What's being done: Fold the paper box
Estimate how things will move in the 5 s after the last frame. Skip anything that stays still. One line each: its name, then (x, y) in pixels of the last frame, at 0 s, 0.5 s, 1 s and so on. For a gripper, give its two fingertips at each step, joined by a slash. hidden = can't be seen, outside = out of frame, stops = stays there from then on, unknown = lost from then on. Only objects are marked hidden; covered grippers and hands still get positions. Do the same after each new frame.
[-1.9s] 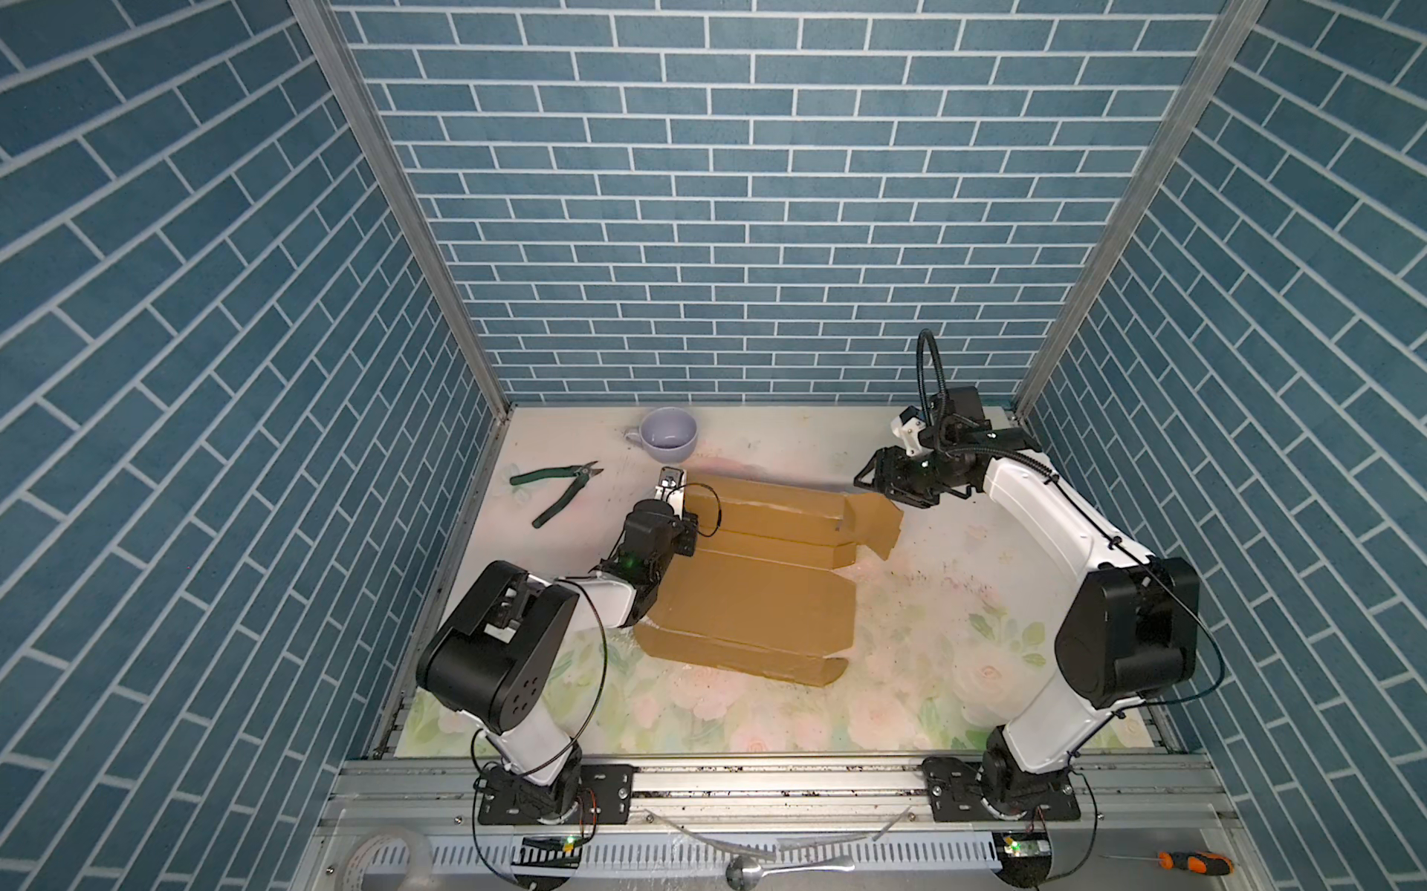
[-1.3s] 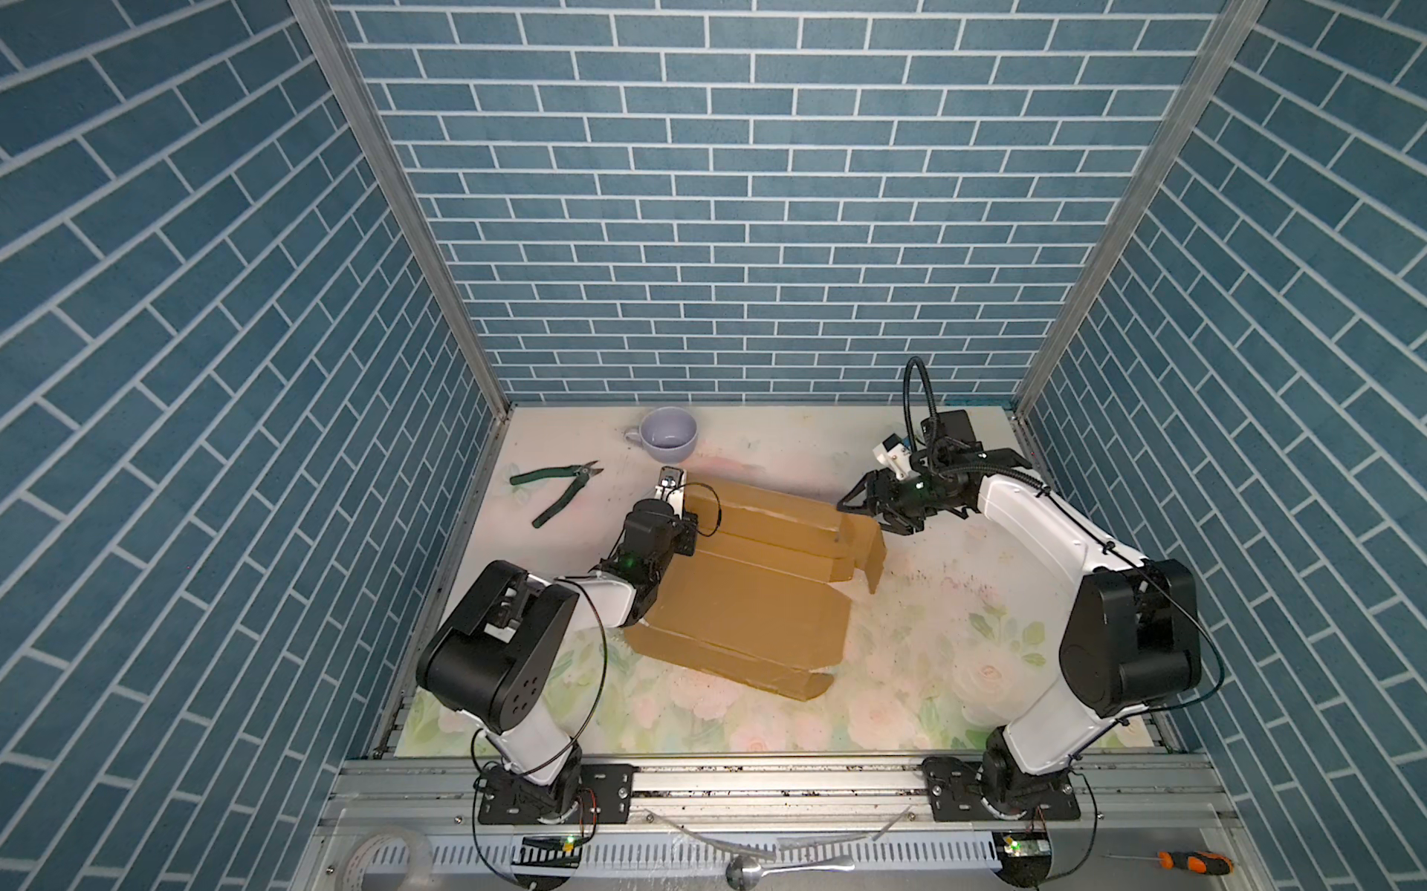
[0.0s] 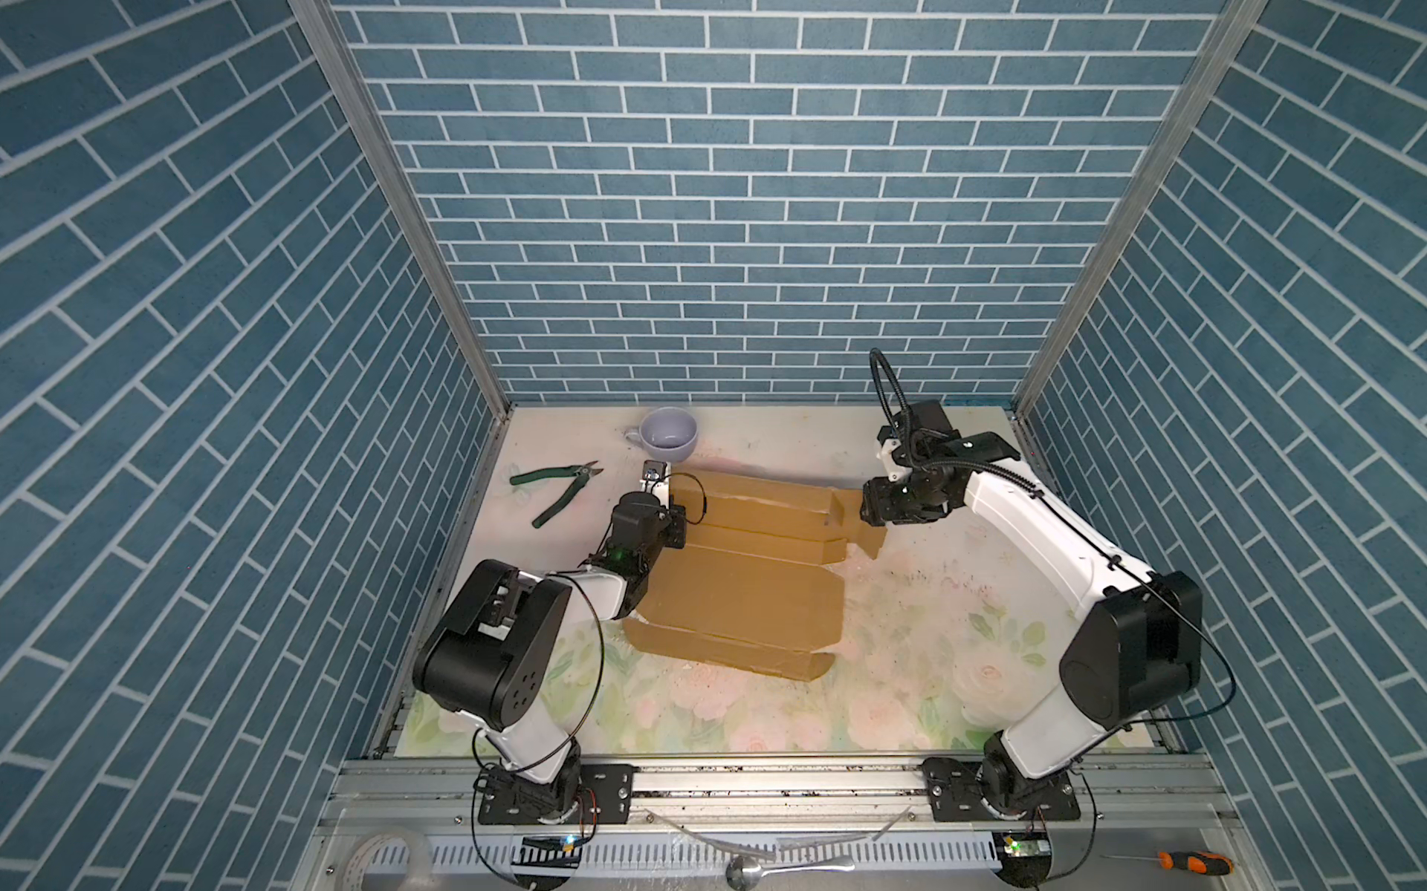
robot's right gripper: (864, 515)/(895, 513) (861, 533)/(869, 531) (836, 527)/(837, 527) (819, 522)/(820, 523) (808, 512)/(829, 515) (830, 531)/(849, 527) (822, 519)/(845, 515) (851, 514)/(872, 512) (921, 492)/(938, 499) (866, 525)/(882, 529) (843, 542)/(863, 539)

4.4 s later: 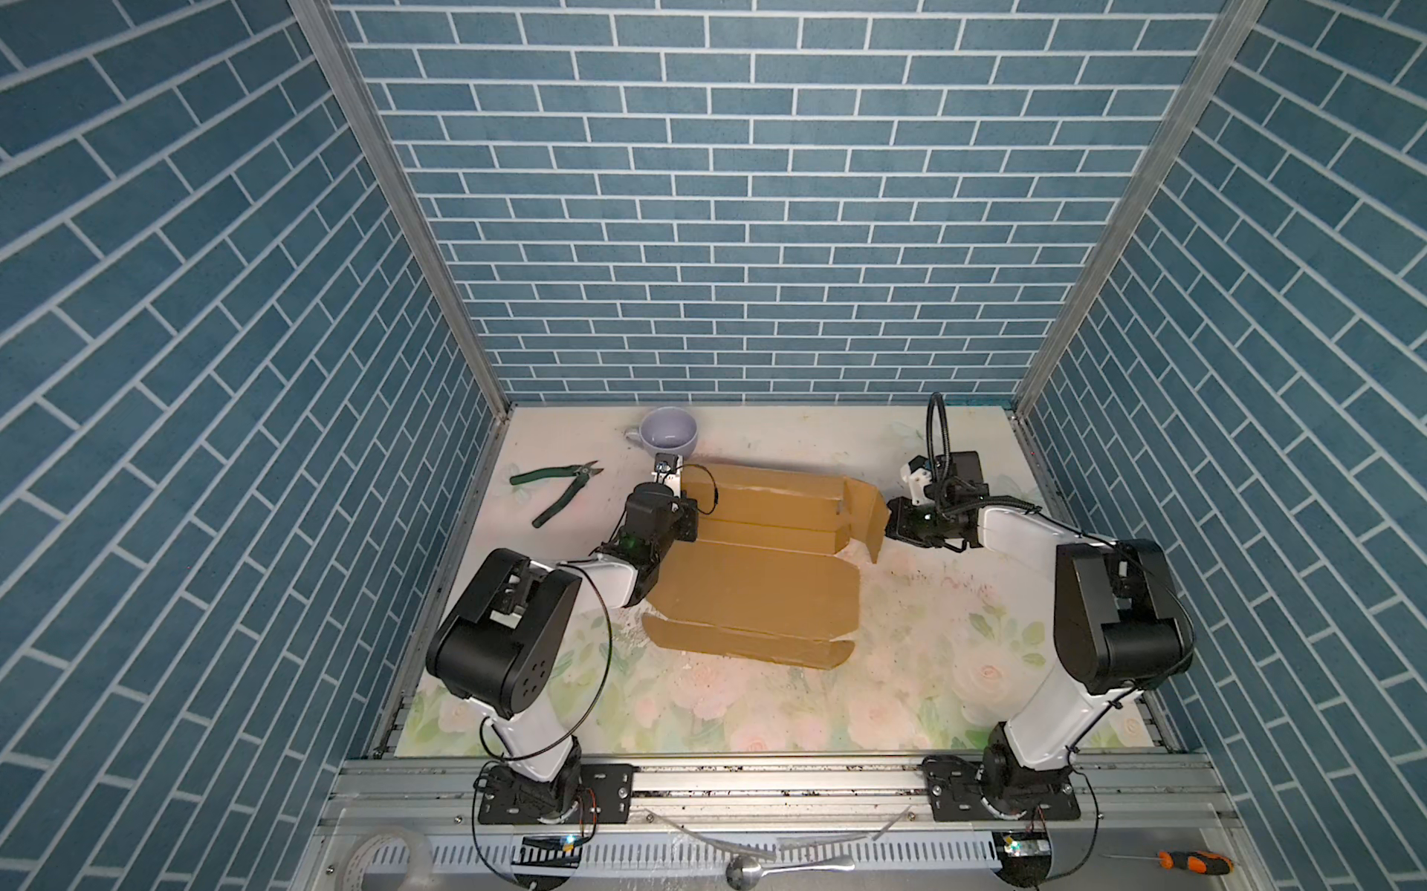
robot's right gripper: (873, 522)/(890, 528) (846, 537)/(865, 535) (836, 532)/(858, 526) (829, 512)/(851, 504) (845, 496)/(850, 495) (849, 498)/(856, 496) (849, 500)/(850, 500) (838, 501)/(854, 498) (853, 485)/(854, 485) (844, 513)/(870, 510) (851, 515)/(853, 515)

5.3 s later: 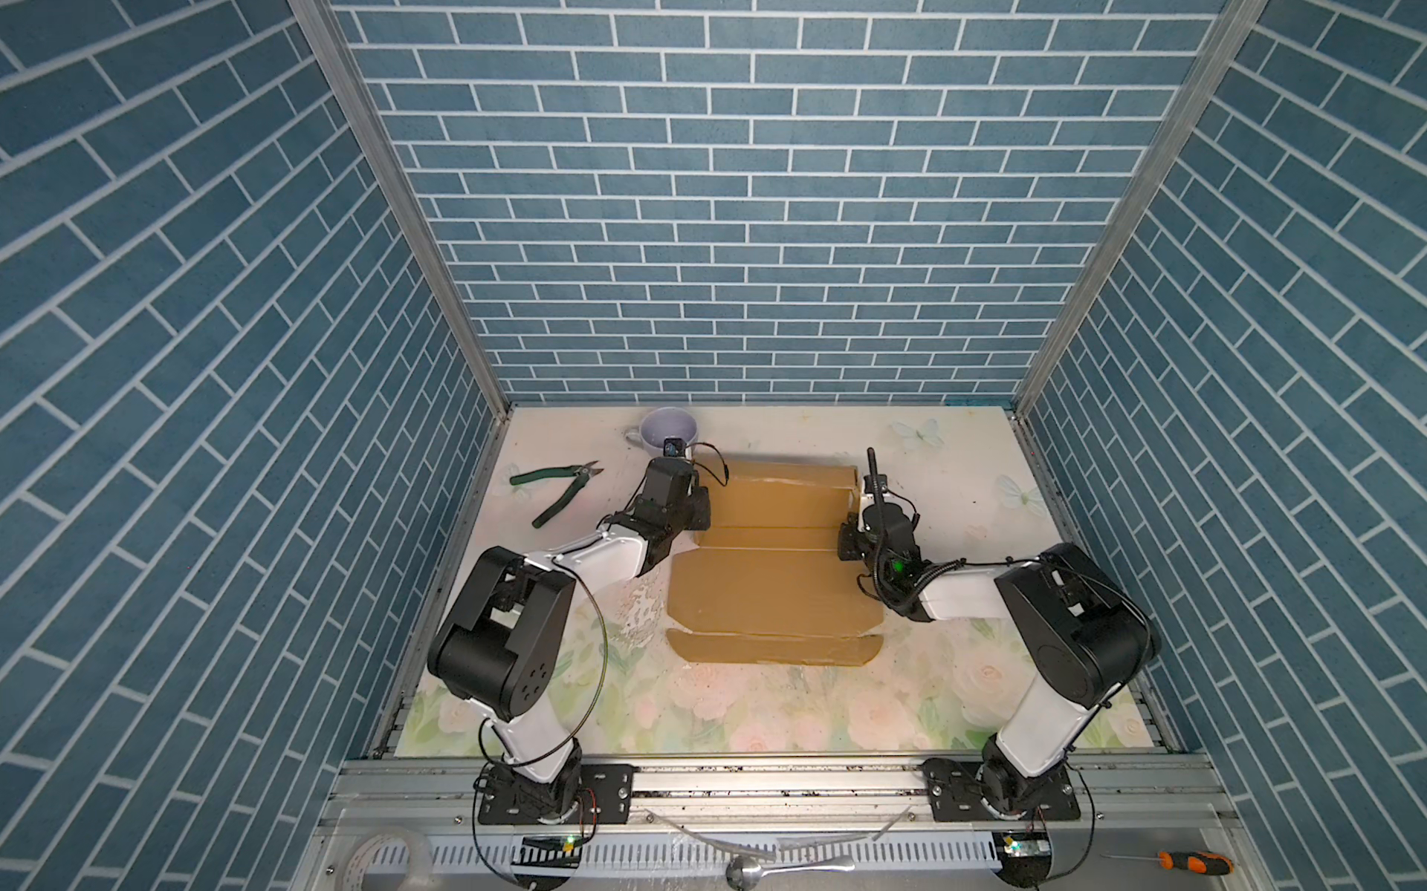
brown cardboard box: (776, 564) (783, 588) (790, 602) (800, 610) (798, 610) (797, 607) (793, 603) (790, 601) (788, 597) (799, 596) (801, 590)
robot's left gripper: (692, 495)/(694, 495) (677, 503)/(697, 503) (672, 495)/(712, 502) (673, 504)/(711, 510) (681, 500)/(717, 506) (695, 495)/(729, 502) (693, 514)/(725, 525) (698, 513)/(723, 521) (703, 513)/(722, 519) (713, 519)/(725, 523) (714, 521)/(724, 524)
robot's right gripper: (851, 516)/(853, 515) (847, 517)/(849, 517) (841, 519)/(842, 519) (836, 516)/(838, 515) (813, 511)/(832, 503) (805, 511)/(823, 503) (799, 504)/(814, 498) (794, 524)/(806, 518) (800, 520)/(810, 514) (783, 499)/(795, 493) (777, 492)/(778, 491)

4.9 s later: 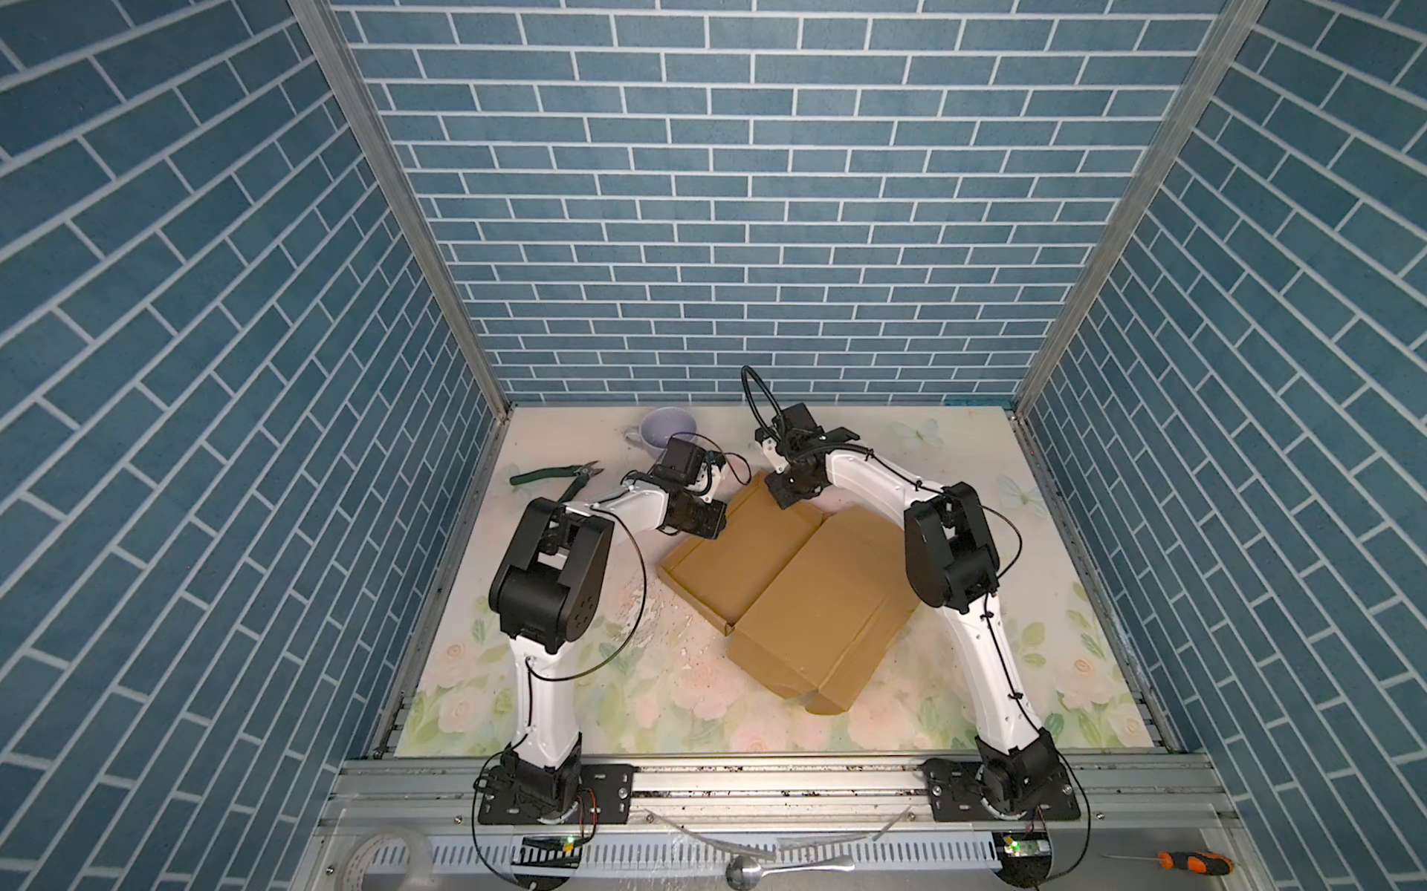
brown cardboard box: (800, 590) (804, 588) (805, 591) (804, 590) (799, 587) (804, 582) (799, 573) (801, 573) (806, 565) (816, 556) (829, 553)
robot's left gripper: (715, 522)/(725, 525) (717, 523)/(726, 525) (716, 522)/(724, 523) (714, 529)/(722, 531) (711, 528)/(718, 529) (701, 543)/(708, 543) (685, 559)/(701, 557) (689, 567)/(702, 565) (691, 580)/(699, 578) (699, 587)/(709, 584) (720, 617)/(738, 613)
robot's right gripper: (778, 492)/(779, 491) (771, 491)/(781, 485) (766, 492)/(778, 483) (792, 511)/(807, 498) (804, 508)/(806, 506) (801, 500)/(822, 484) (876, 481)/(905, 485) (888, 540)/(918, 561) (881, 551)/(909, 573) (877, 532)/(891, 542) (873, 495)/(894, 501)

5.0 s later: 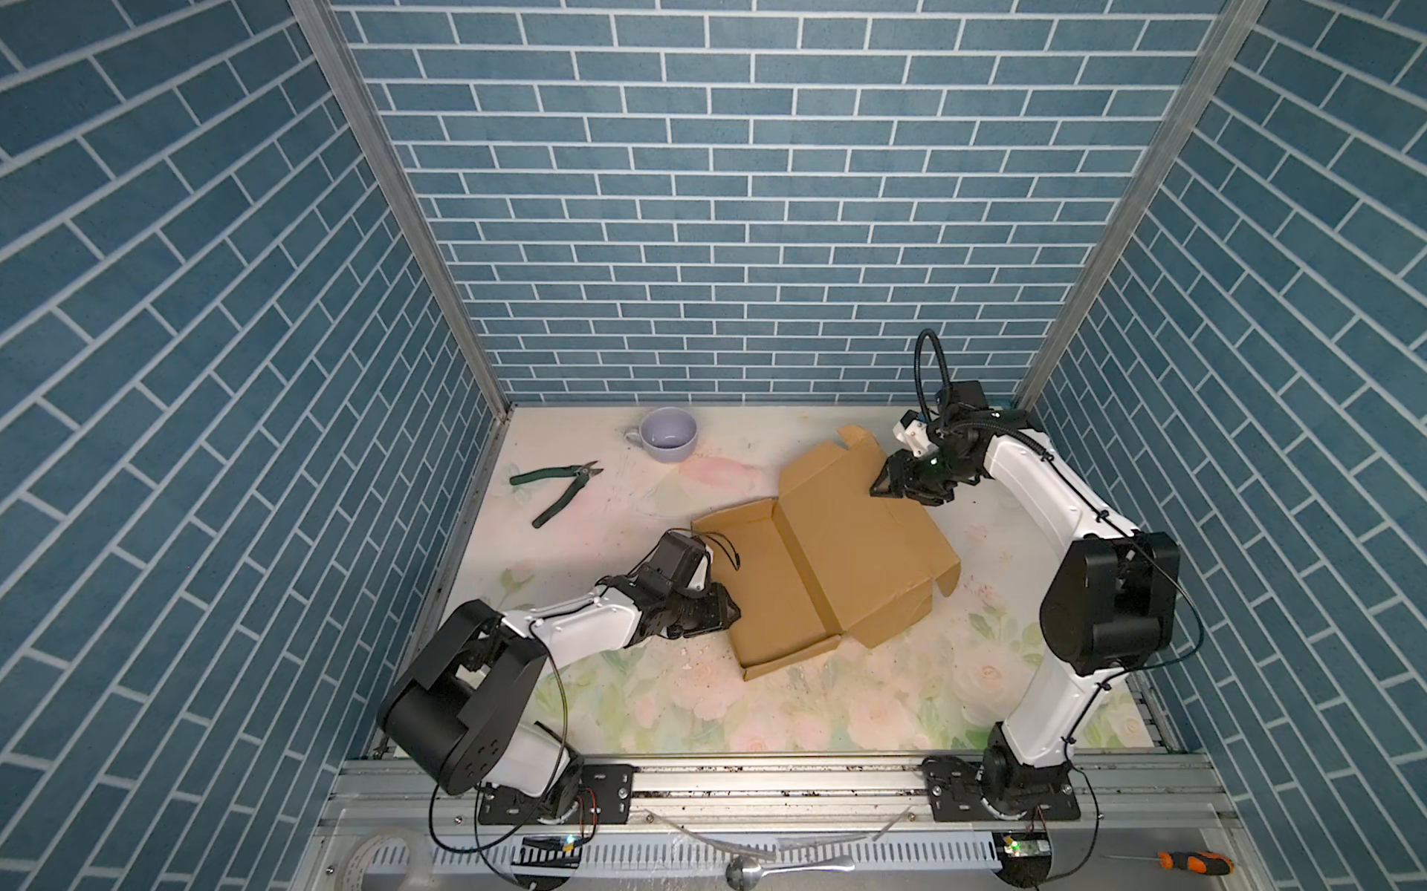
brown cardboard box: (830, 552) (832, 552) (814, 546) (810, 551) (808, 551) (794, 547) (777, 543) stops
robot's left gripper: (720, 618)/(739, 614) (690, 607)/(726, 603) (691, 494)/(726, 500) (707, 516)/(729, 527) (704, 549)/(708, 551) (684, 567)/(687, 568) (682, 579)/(697, 577) (667, 543)/(699, 535) (659, 494)/(691, 485) (682, 497)/(701, 491) (690, 494)/(697, 492)
robot's right gripper: (873, 493)/(895, 498) (871, 485)/(895, 491) (844, 455)/(867, 459) (833, 457)/(856, 461) (816, 443)/(838, 446) (872, 415)/(900, 425) (875, 451)/(902, 470) (863, 476)/(887, 495) (855, 483)/(875, 500) (851, 488)/(863, 500) (850, 495)/(855, 500)

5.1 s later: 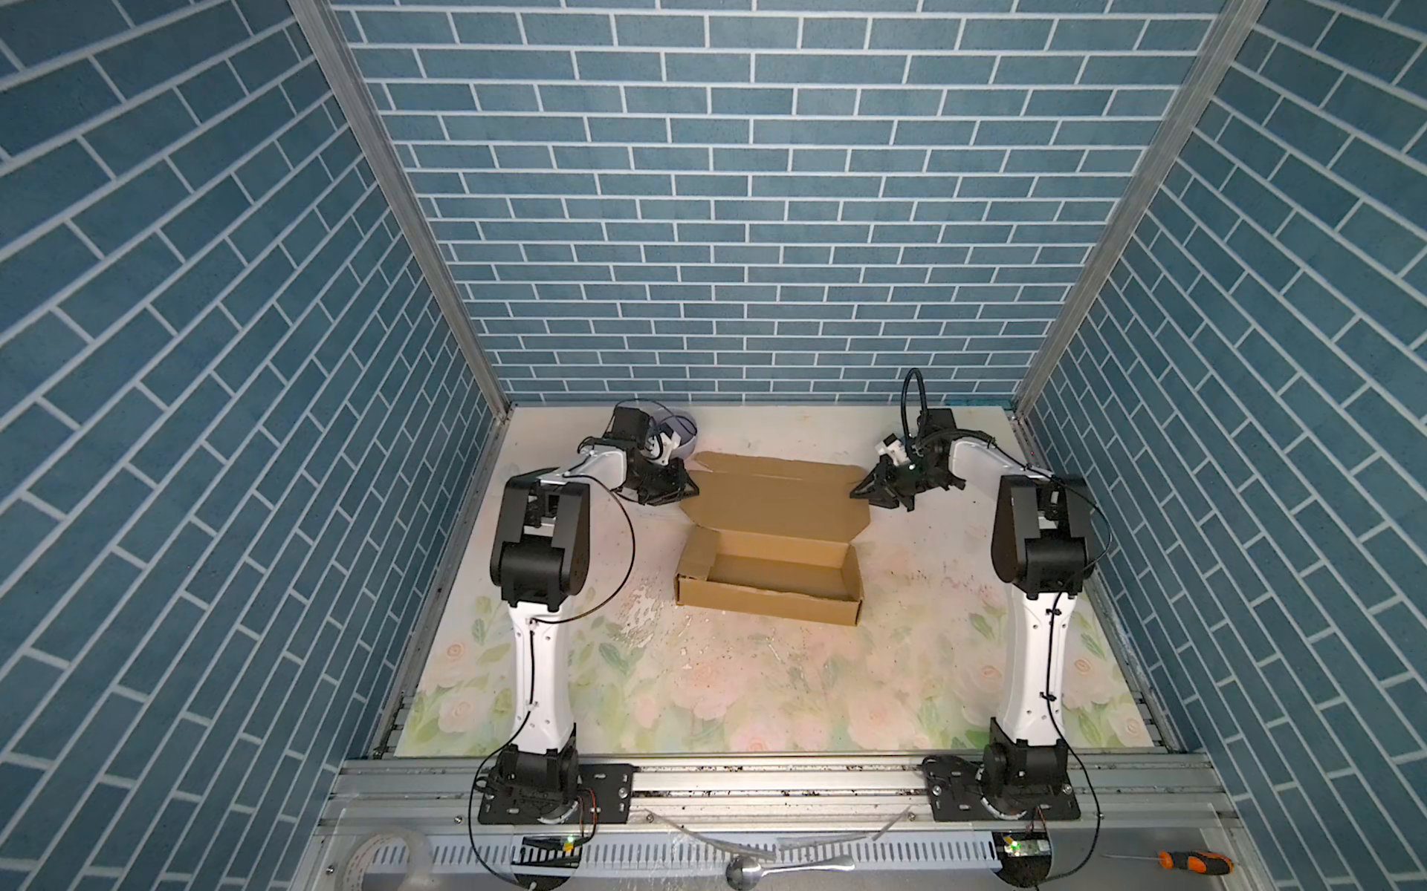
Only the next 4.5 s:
brown cardboard box: (774, 537) (778, 524) (776, 503) (781, 507) (779, 515) (771, 515) (771, 522) stops
robot's left gripper: (691, 494)/(697, 491) (690, 485)/(695, 484) (688, 471)/(695, 469) (692, 478)/(697, 478) (693, 500)/(698, 500) (634, 499)/(660, 487) (642, 556)/(673, 543) (644, 575)/(675, 569) (654, 566)/(675, 560) (667, 554)/(669, 554)
robot's right gripper: (850, 496)/(853, 499) (858, 480)/(858, 481) (857, 454)/(858, 454) (857, 450)/(858, 450) (856, 464)/(857, 464) (861, 466)/(862, 466) (867, 475)/(889, 472) (853, 485)/(875, 483) (778, 566)/(794, 563) (766, 583)/(780, 580)

